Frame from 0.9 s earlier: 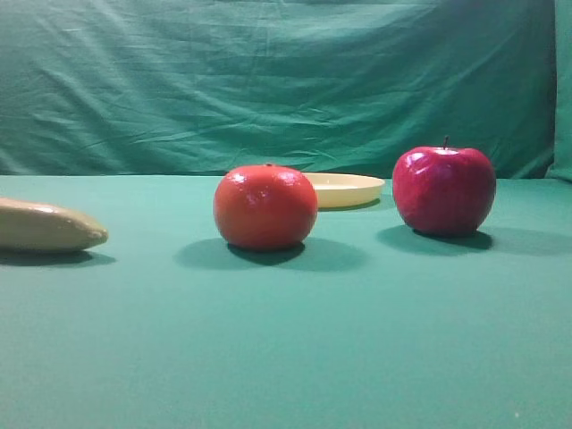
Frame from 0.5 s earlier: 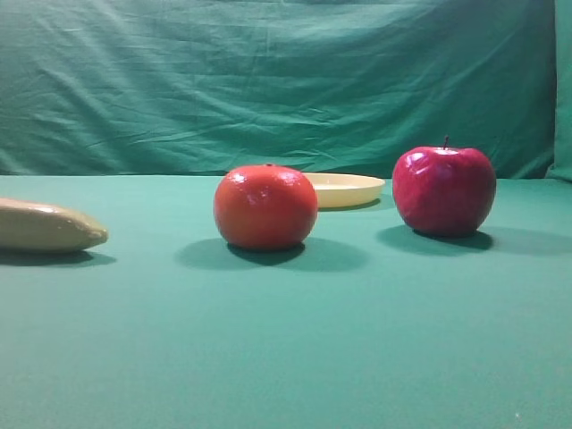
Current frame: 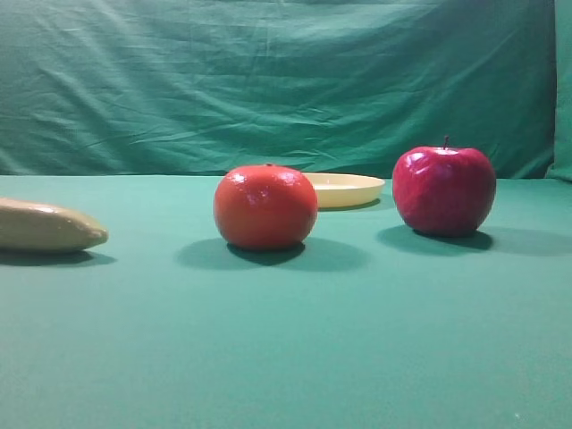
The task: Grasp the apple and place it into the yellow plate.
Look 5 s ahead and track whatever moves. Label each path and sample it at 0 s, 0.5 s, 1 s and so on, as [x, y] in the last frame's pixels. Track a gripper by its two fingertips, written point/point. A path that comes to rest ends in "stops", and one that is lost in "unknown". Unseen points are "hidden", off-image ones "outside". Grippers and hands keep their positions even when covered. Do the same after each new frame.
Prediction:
red apple: [444, 191] [444, 191] [444, 191] [444, 191] [444, 191] [444, 191] [444, 191] [444, 191] [447, 191] [438, 171] [394, 80]
black robot gripper: outside outside outside outside outside outside [510, 24]/[570, 30] [424, 76]/[494, 80] [415, 154]/[497, 154] [401, 178]/[483, 171] [361, 86]/[428, 81]

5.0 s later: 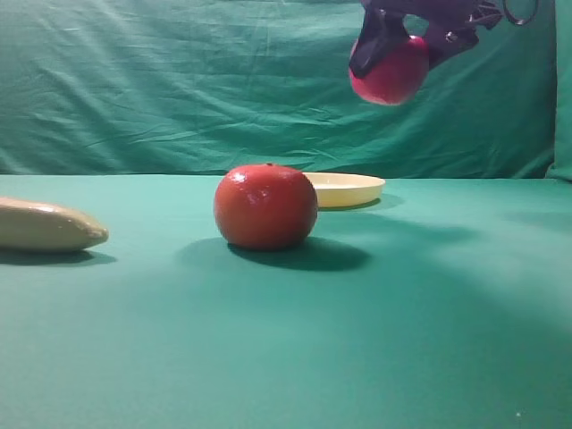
red apple: [389, 69] [338, 125] [316, 158] [314, 164] [309, 165] stops
black robot gripper: [357, 74]/[422, 71] [311, 132]/[366, 125] [288, 161]/[342, 154] outside outside outside outside outside outside outside outside

